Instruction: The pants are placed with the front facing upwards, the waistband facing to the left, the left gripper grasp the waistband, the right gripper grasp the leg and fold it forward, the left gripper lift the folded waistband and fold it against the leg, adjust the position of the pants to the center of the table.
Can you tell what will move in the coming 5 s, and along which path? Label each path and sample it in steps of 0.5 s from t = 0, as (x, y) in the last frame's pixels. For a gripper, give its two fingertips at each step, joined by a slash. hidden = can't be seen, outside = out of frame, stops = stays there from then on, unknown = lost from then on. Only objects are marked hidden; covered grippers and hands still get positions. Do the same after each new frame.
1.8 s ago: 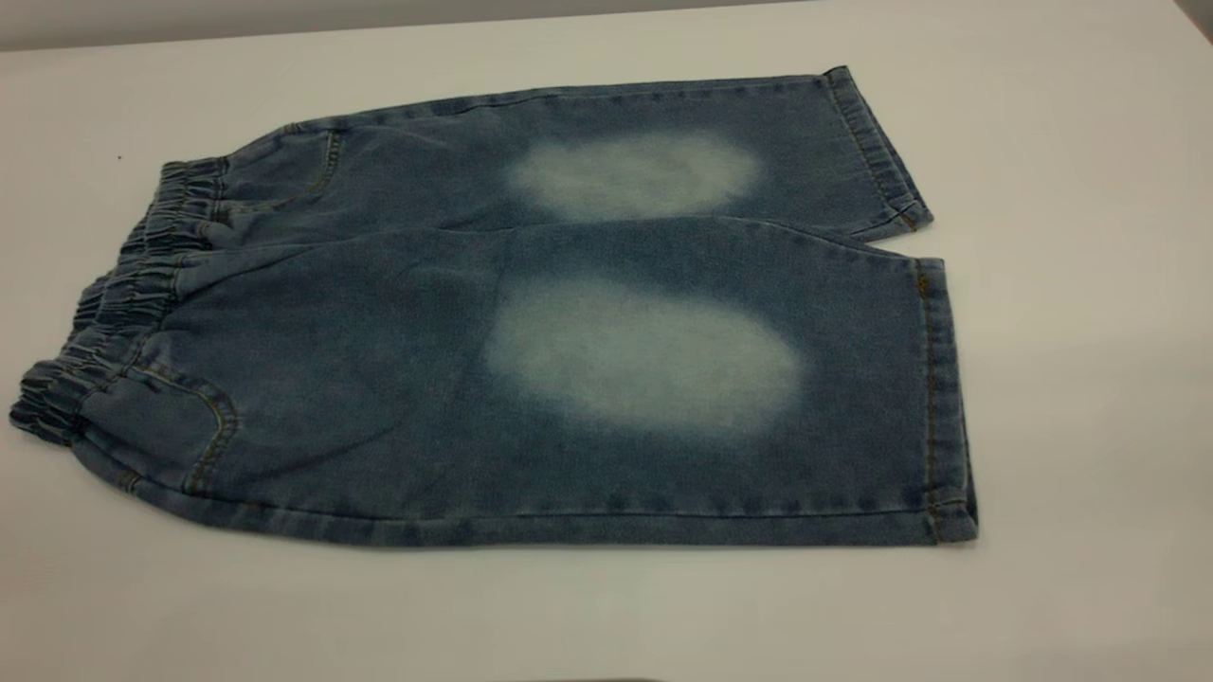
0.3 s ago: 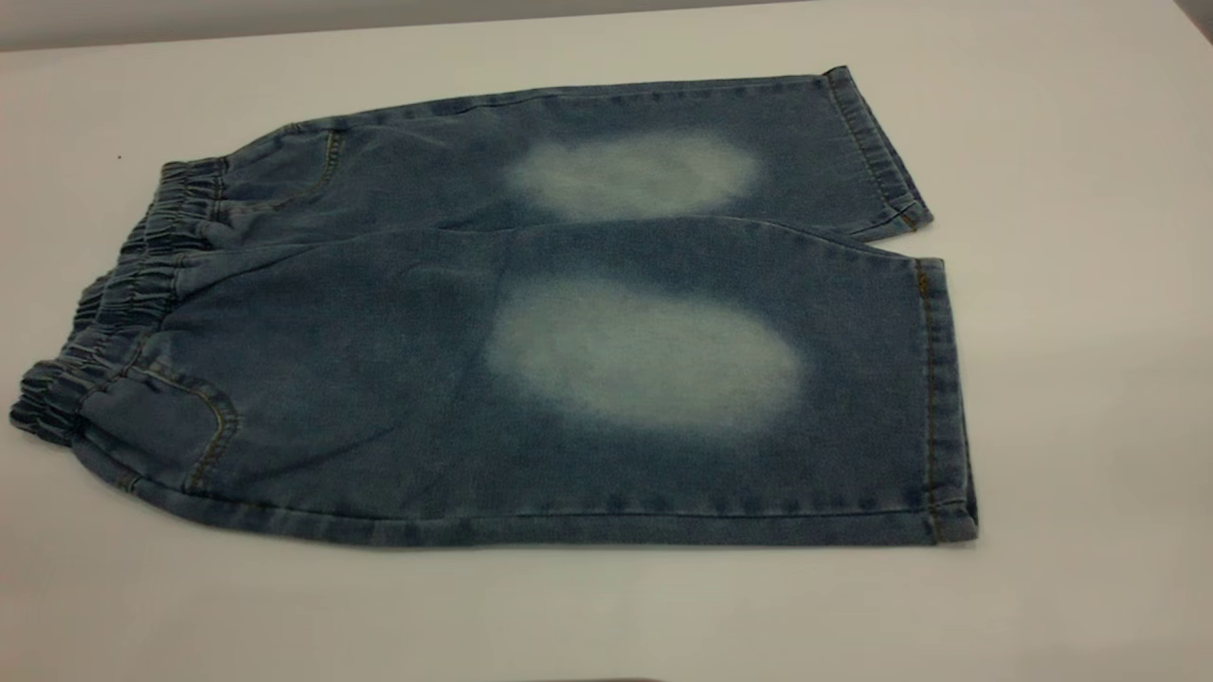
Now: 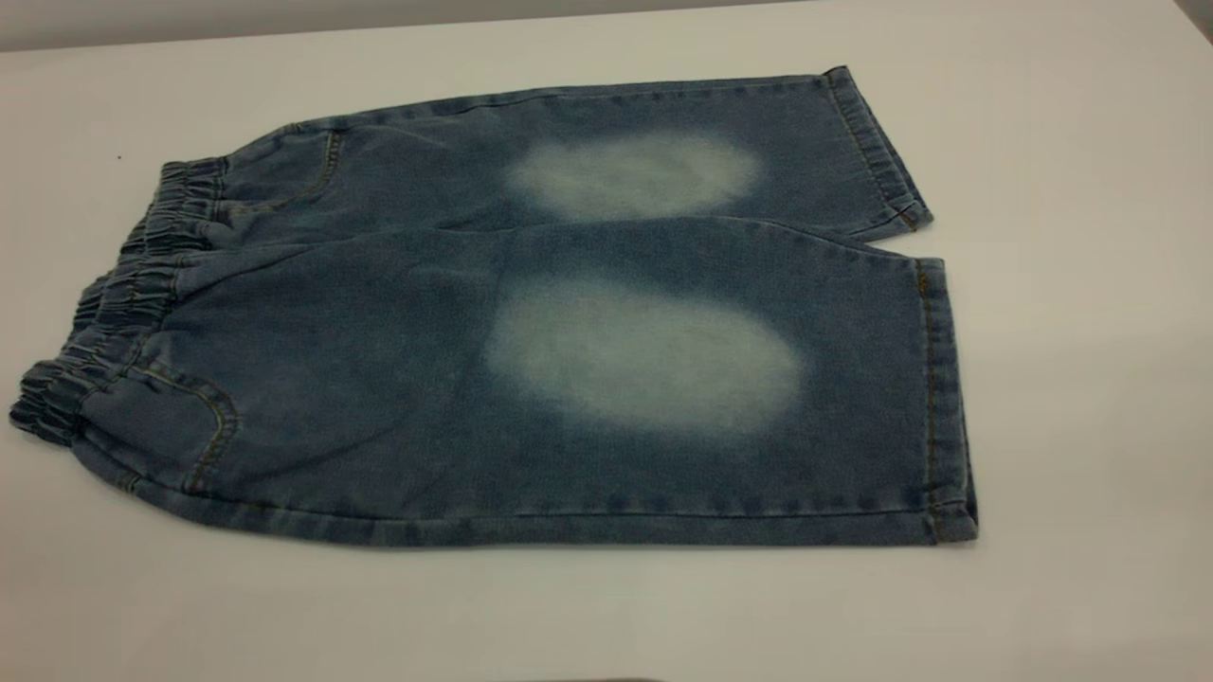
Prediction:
left gripper: outside outside outside outside outside outside (47, 387)/(0, 394) (66, 409)/(0, 419) (88, 417)/(19, 420) (82, 404)/(52, 406) (59, 368)/(37, 372)

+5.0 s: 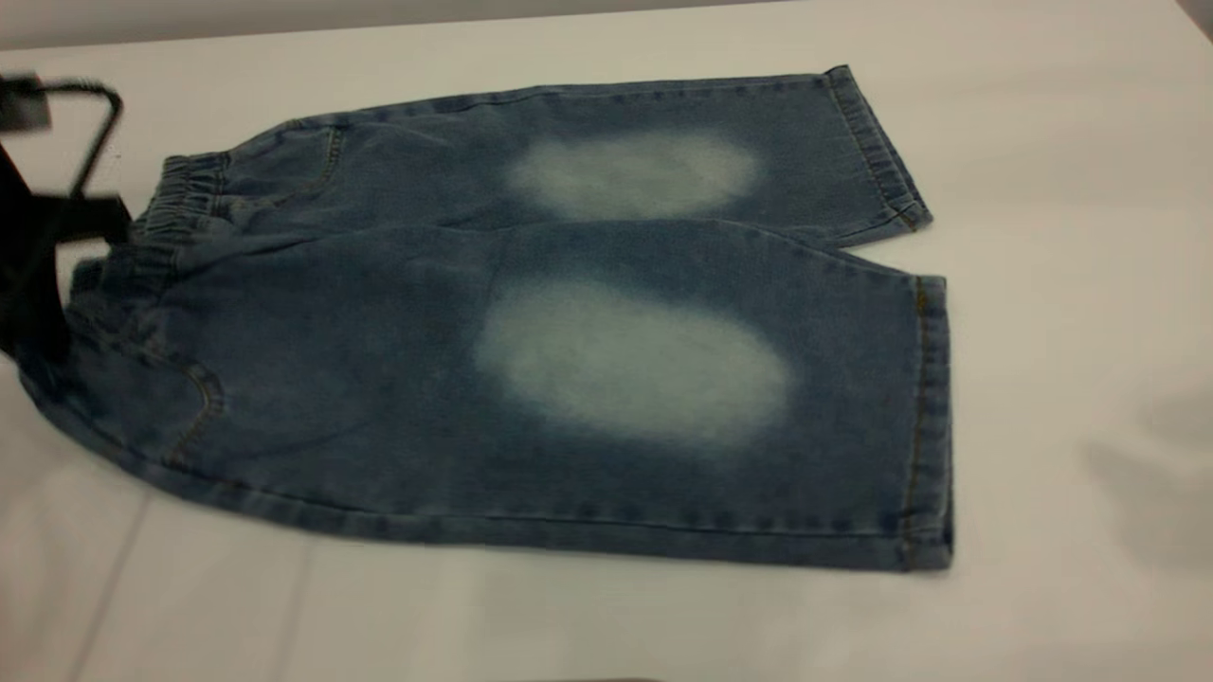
blue denim pants: (525, 318) (520, 320) (523, 320) (523, 320) (523, 320) (523, 320) (518, 306) (513, 286) (534, 234) (544, 184) (536, 185)
left gripper: (57, 366)/(36, 369) (37, 294)/(17, 297) (66, 280)/(45, 282) (66, 280)/(45, 282) (66, 280)/(45, 282) (68, 280)/(47, 282) (72, 270)/(52, 272) (78, 254)/(59, 257) (124, 171)/(107, 181) (162, 86)/(147, 102) (167, 36)/(153, 53)
right gripper: outside outside (942, 431)/(1059, 375) (868, 555)/(972, 490) (846, 608)/(945, 543) (868, 602)/(917, 563) (864, 493)/(893, 470) (853, 358)/(872, 347) (866, 167)/(882, 158) outside outside

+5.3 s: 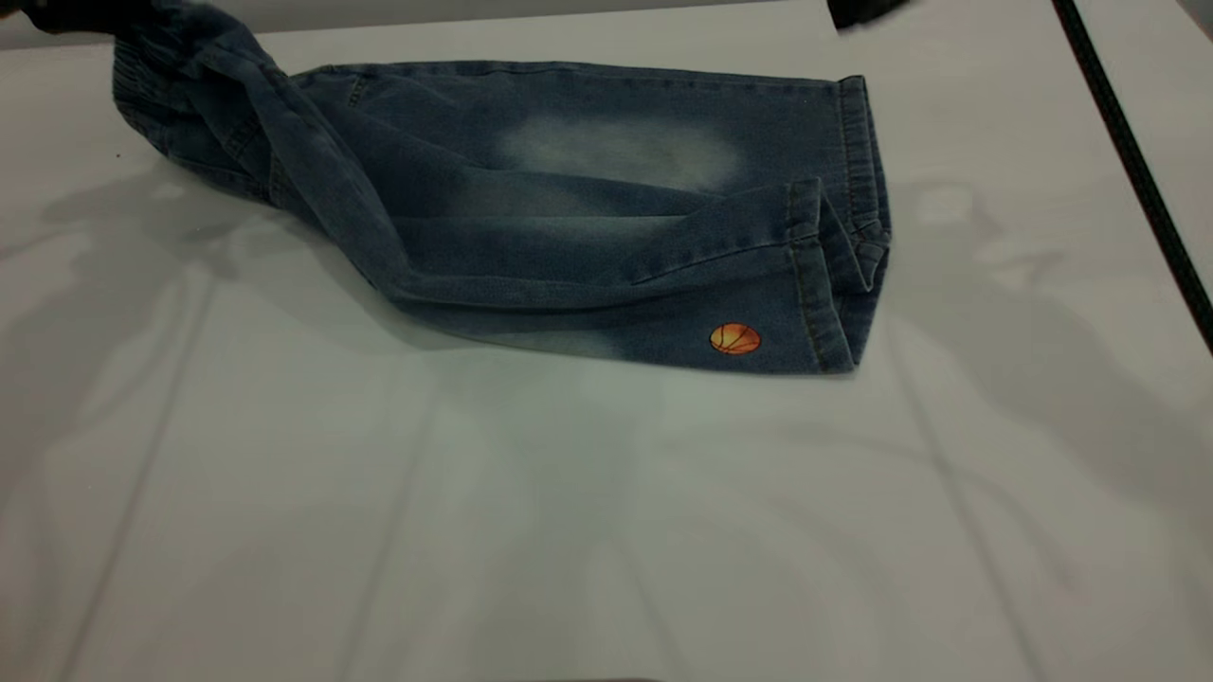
right gripper: (840, 27)/(914, 0) (803, 208)/(907, 178) (787, 251)/(841, 224) (774, 244)/(812, 221) (762, 234)/(793, 216) (749, 224)/(773, 211) (792, 60)/(817, 48) (761, 282)/(843, 257) (734, 273)/(785, 248) (722, 275)/(747, 262) (726, 248)/(747, 237)

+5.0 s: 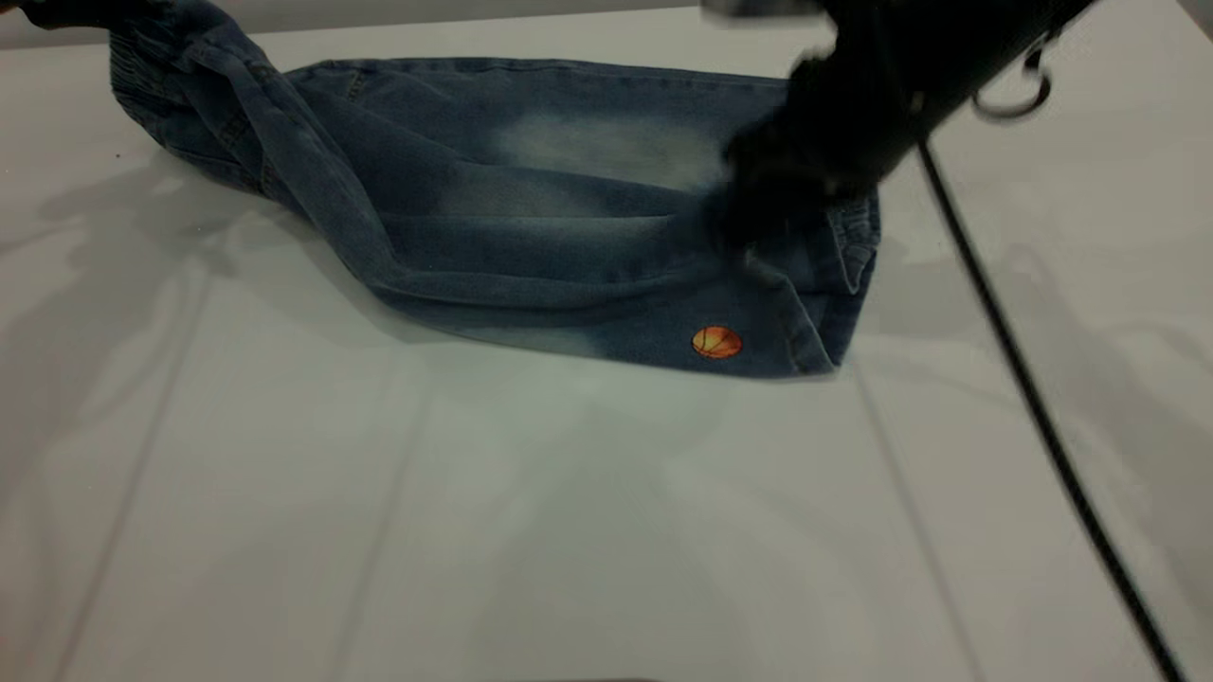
blue denim pants: (521, 199) (508, 162) (495, 125) (483, 101) (474, 123) stops
left gripper: (163, 13)/(150, 30) outside outside outside (142, 51)/(123, 67) (161, 19)/(141, 31) outside outside outside outside (140, 38)/(63, 45)
right gripper: (726, 248)/(747, 237) outside outside outside outside outside outside outside outside outside (605, 57)/(697, 32)

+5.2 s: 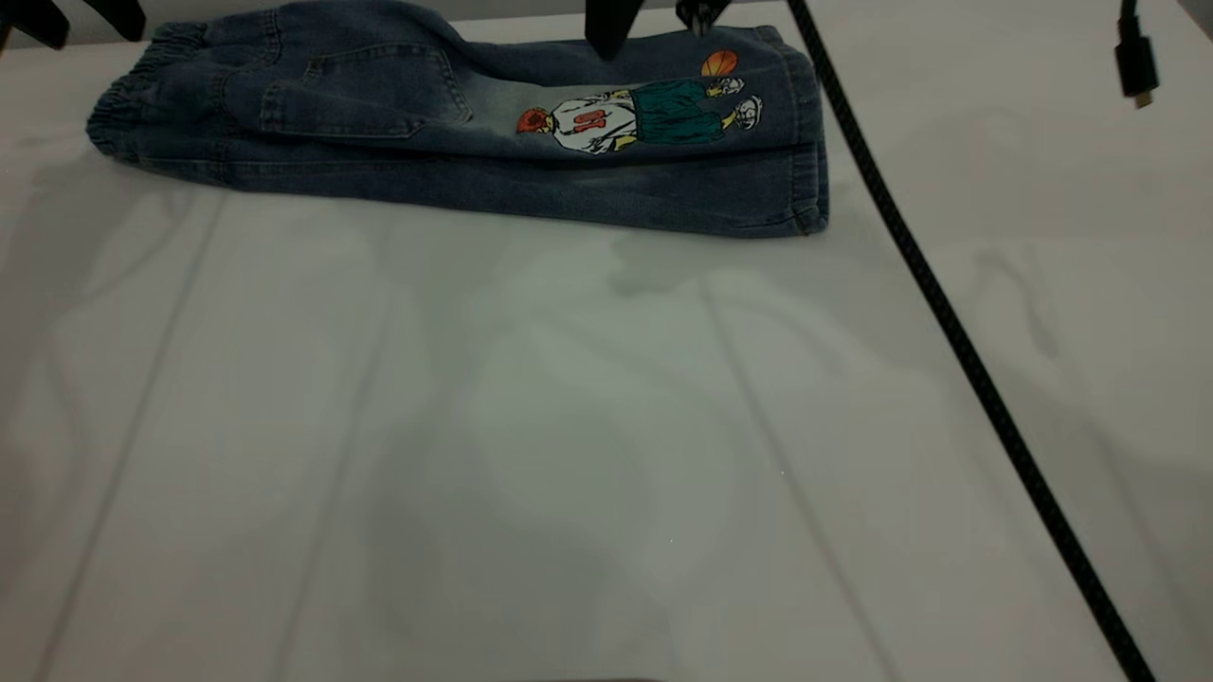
blue denim pants: (474, 119) (474, 119) (476, 119) (484, 120) (493, 121) (506, 126) (520, 131) (551, 135) (593, 138) (636, 141) (644, 142)
left gripper: (140, 38)/(63, 45) (120, 72)/(46, 85) (167, 104)/(104, 129) (160, 89)/(121, 107) (154, 74)/(138, 85) outside outside outside outside outside outside
right gripper: (605, 57)/(697, 32) (620, 105)/(709, 80) (612, 93)/(699, 70) (577, 100)/(661, 81) (542, 108)/(622, 91) (484, 109)/(568, 92) (427, 110)/(514, 92) outside outside outside outside

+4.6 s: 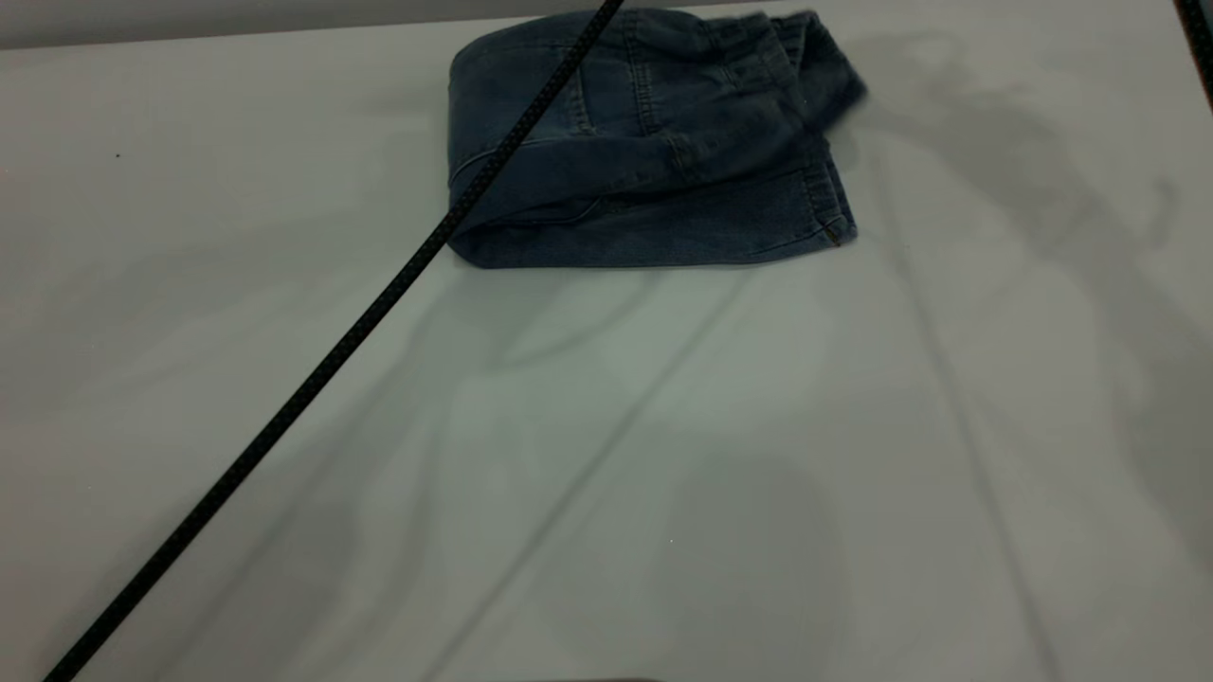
blue denim pants: (644, 142) (644, 142) (644, 142) (644, 142) (637, 153) (606, 210) stops
left gripper: outside outside outside (684, 99)/(671, 101) (682, 161)/(665, 163) (644, 212)/(627, 214) outside outside outside outside outside

